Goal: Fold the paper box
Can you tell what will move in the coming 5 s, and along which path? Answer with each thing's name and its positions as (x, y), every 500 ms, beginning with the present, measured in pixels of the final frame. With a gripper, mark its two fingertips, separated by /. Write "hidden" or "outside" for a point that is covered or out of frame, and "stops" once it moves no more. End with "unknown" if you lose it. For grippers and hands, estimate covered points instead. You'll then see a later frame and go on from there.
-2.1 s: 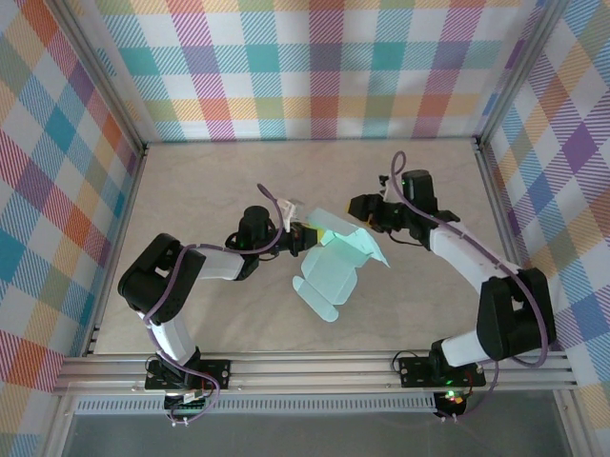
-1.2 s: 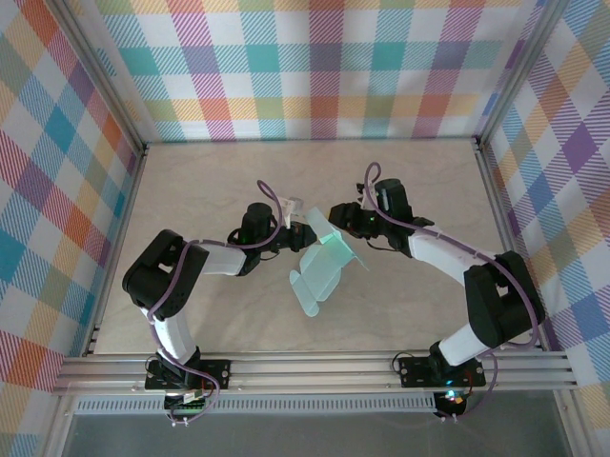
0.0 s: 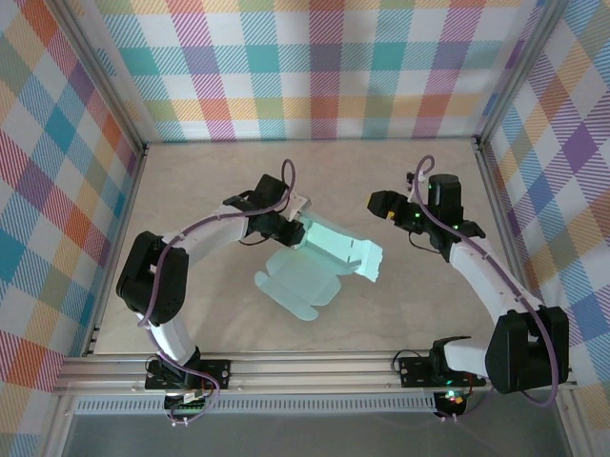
mint green paper box: (319, 263) (289, 271) (291, 266) (295, 264) (299, 262) (301, 262) (301, 262) (301, 262) (305, 261) (324, 258) (333, 256)
robot's left gripper: (300, 236)/(301, 236) (273, 241)/(273, 241) (273, 238)/(276, 241) (274, 239)/(279, 243) (277, 239)/(278, 240) (279, 227)/(290, 238) (270, 194)/(292, 211) (181, 224)/(217, 216) (226, 257)/(246, 247) (281, 235)/(299, 230) (288, 231)/(306, 226)
robot's right gripper: (368, 201)/(384, 209) (365, 210)/(382, 218) (364, 217)/(381, 224) (363, 217)/(380, 225) (363, 216)/(380, 224) (364, 217)/(382, 223) (357, 227)/(380, 225) (331, 211)/(352, 196) (323, 223)/(343, 206) (330, 232)/(346, 206) (346, 235)/(355, 212)

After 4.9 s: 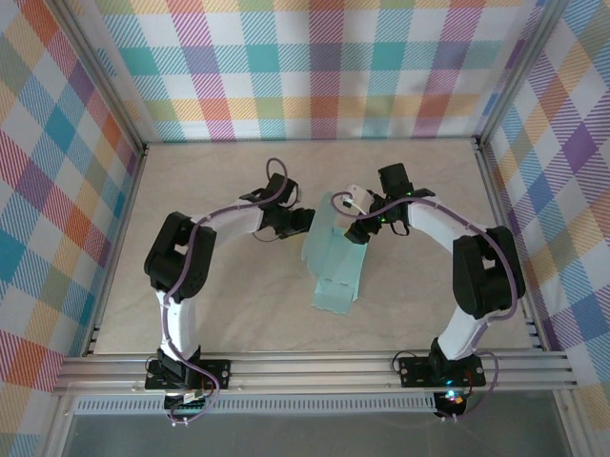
mint green paper box: (334, 256) (333, 255) (331, 251) (336, 231) (342, 206) (345, 206) (347, 207) (345, 209) (342, 210) (340, 206) (340, 198)
robot's left gripper: (298, 231)/(316, 226) (267, 238)/(285, 231) (267, 240)/(285, 234) (262, 239)/(282, 232) (256, 249)/(279, 233) (303, 245)/(316, 232) (318, 237)/(327, 228) (319, 239)/(330, 236) (324, 239)/(338, 236) (314, 233)/(334, 231) (304, 214)/(327, 232)
robot's right gripper: (345, 233)/(356, 209) (347, 233)/(352, 223) (349, 231)/(351, 228) (352, 222)/(352, 222) (371, 215)/(371, 215) (375, 227)/(376, 227) (374, 227)/(375, 227) (371, 228)/(371, 228) (366, 228)/(366, 228) (363, 228)/(364, 228) (358, 225)/(358, 225)

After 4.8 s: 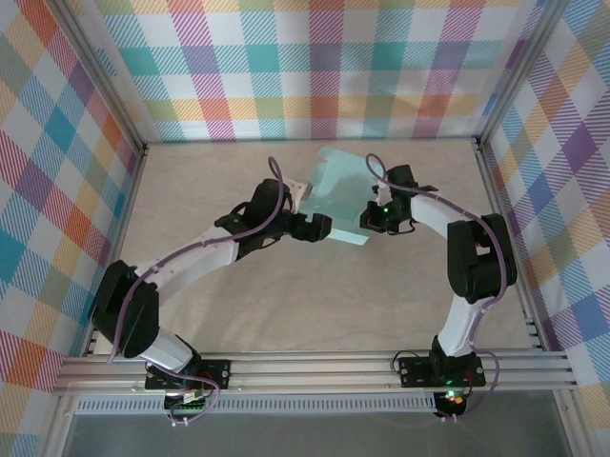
mint green paper box: (341, 200) (339, 196) (339, 196) (339, 197) (338, 198) (338, 198) (337, 199) (337, 199) (335, 199) (330, 208) (329, 211)
robot's left gripper: (301, 213)/(329, 222) (313, 225)/(322, 242) (310, 222)/(320, 240) (313, 216)/(323, 235) (317, 220)/(323, 230) (319, 225)/(321, 228) (320, 227)/(320, 228) (317, 220)/(325, 233) (266, 179)/(293, 193) (266, 178)/(283, 191) (290, 209)/(298, 224)

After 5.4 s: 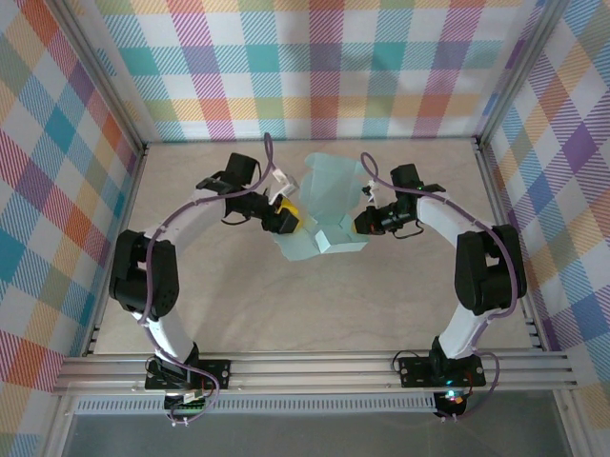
mint green paper box: (330, 210) (330, 210) (330, 212) (334, 211) (338, 211) (337, 218) (341, 214) (349, 202) (355, 189) (359, 189) (363, 192)
robot's left gripper: (298, 214)/(303, 224) (302, 219)/(305, 225) (303, 217)/(306, 224) (306, 215)/(312, 226) (280, 190)/(295, 208) (282, 185)/(300, 195) (272, 215)/(293, 216) (269, 217)/(288, 213) (262, 223)/(280, 215) (296, 217)/(307, 213) (317, 221)/(325, 217)
robot's right gripper: (353, 230)/(353, 230) (354, 231)/(354, 231) (354, 232)/(354, 232) (359, 230)/(359, 230) (372, 225)/(372, 225) (365, 223)/(366, 223) (374, 217)/(374, 217) (376, 215)/(376, 215) (379, 209)/(379, 209) (378, 207)/(378, 207) (383, 212)/(384, 212)

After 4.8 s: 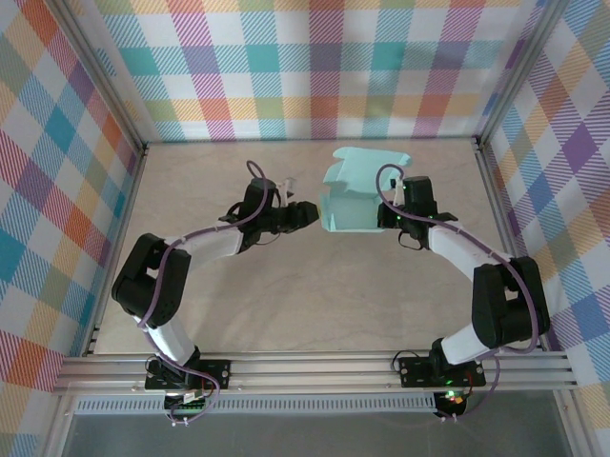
mint green paper box: (362, 191) (363, 194) (360, 197) (356, 200) (350, 203) (347, 206) (347, 209) (345, 210) (343, 211) (336, 212) (334, 213)
robot's left gripper: (313, 218)/(321, 214) (322, 220)/(329, 216) (330, 222)/(335, 219) (329, 226)/(334, 223) (325, 233)/(329, 231) (323, 234)/(326, 232) (321, 233)/(323, 233) (317, 237)/(322, 237) (315, 235)/(319, 235) (309, 236)/(311, 236) (299, 235)/(314, 237)
robot's right gripper: (381, 211)/(381, 211) (384, 216)/(384, 216) (381, 219)/(381, 219) (380, 218)/(380, 218) (377, 219)/(377, 219) (374, 223)/(374, 224) (373, 227)/(373, 227) (369, 227)/(369, 227) (368, 228)/(368, 228) (361, 233)/(362, 233) (359, 234)/(359, 234)

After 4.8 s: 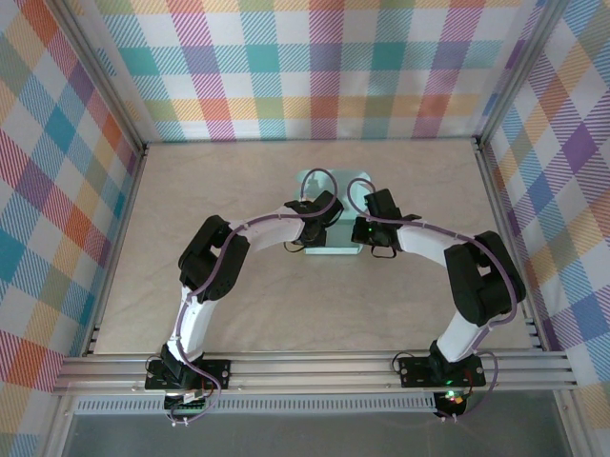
mint green paper box: (334, 213) (335, 212) (339, 212) (342, 210) (341, 209) (343, 210) (343, 210) (343, 210) (343, 212) (344, 218) (340, 234)
robot's left gripper: (302, 236)/(311, 237) (296, 232)/(318, 235) (289, 213)/(319, 215) (265, 218)/(295, 216) (244, 222)/(272, 215) (248, 221)/(276, 214) (257, 214)/(287, 209) (283, 179)/(305, 186) (306, 194)/(313, 200) (312, 202)/(312, 202) (308, 221)/(308, 221)
robot's right gripper: (358, 233)/(358, 233) (359, 232)/(360, 232) (364, 232)/(365, 232) (367, 229)/(367, 229) (364, 227)/(365, 227) (364, 231)/(373, 230) (357, 221)/(381, 220) (365, 206)/(390, 203) stops

